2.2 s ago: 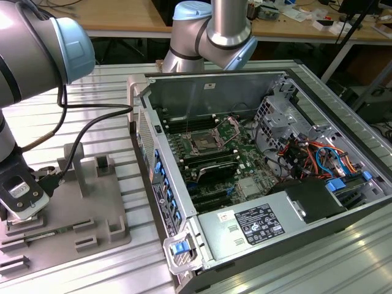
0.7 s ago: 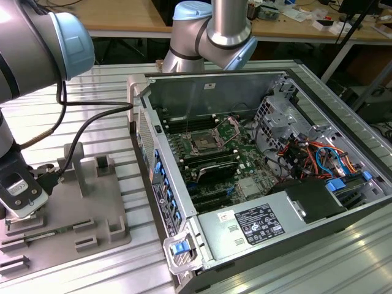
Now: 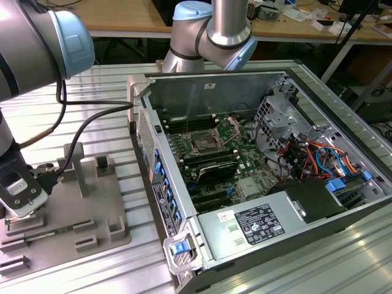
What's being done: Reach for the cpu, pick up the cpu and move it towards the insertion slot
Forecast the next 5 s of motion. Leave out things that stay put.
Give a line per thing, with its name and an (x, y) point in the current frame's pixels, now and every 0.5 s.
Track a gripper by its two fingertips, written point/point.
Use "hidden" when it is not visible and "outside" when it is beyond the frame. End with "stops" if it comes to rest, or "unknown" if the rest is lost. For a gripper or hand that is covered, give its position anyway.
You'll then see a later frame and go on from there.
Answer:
gripper: (39, 208)/(10, 215) (39, 208)/(10, 215) (39, 207)/(10, 215) (38, 207)/(9, 214) (38, 206)/(8, 214) (38, 206)/(8, 213) (37, 205)/(7, 213) (37, 205)/(7, 212) (37, 204)/(6, 212) stops

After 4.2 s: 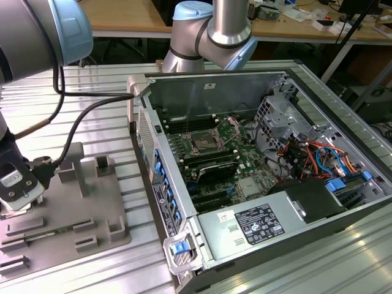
square silver CPU: (15, 205) (14, 205) (14, 204) (13, 204) (13, 204) (13, 203) (12, 202) (11, 200) stops
gripper: (36, 203)/(6, 211) (35, 202)/(5, 210) (35, 202)/(4, 209) (35, 201)/(4, 209) (35, 201)/(4, 209) (34, 200)/(3, 208) (33, 199)/(1, 206) (32, 198)/(0, 205) stops

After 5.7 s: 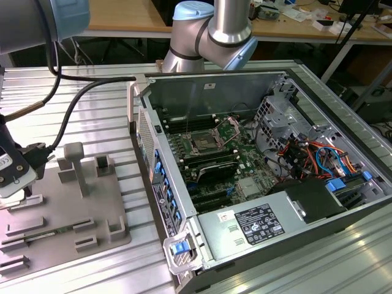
square silver CPU: (9, 197) (8, 196) (7, 194) (5, 192) (4, 190) (3, 189) (2, 187) (2, 185) (1, 184) stops
gripper: (30, 194)/outside (29, 193)/outside (28, 191)/outside (26, 189)/outside (26, 188)/outside (25, 186)/outside (24, 185)/outside (23, 183)/outside stops

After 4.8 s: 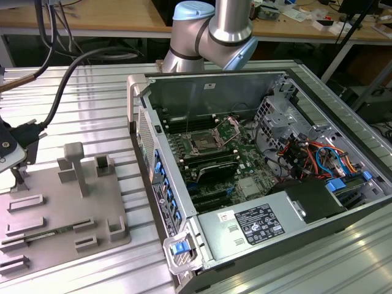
square silver CPU: (0, 183) (0, 180) (0, 178) (0, 176) (0, 174) (0, 172) (0, 171) (0, 169) (0, 168) stops
gripper: (21, 182)/outside (20, 180)/outside (18, 177)/outside (17, 175)/outside (16, 173)/outside (15, 172)/outside (14, 171)/outside (14, 170)/outside stops

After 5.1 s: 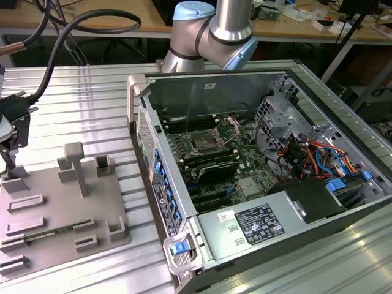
gripper: (12, 167)/outside (12, 167)/outside (12, 166)/outside (10, 164)/outside (8, 161)/outside (7, 160)/outside (6, 158)/outside (6, 157)/outside (5, 156)/outside (4, 154)/outside (3, 153)/outside

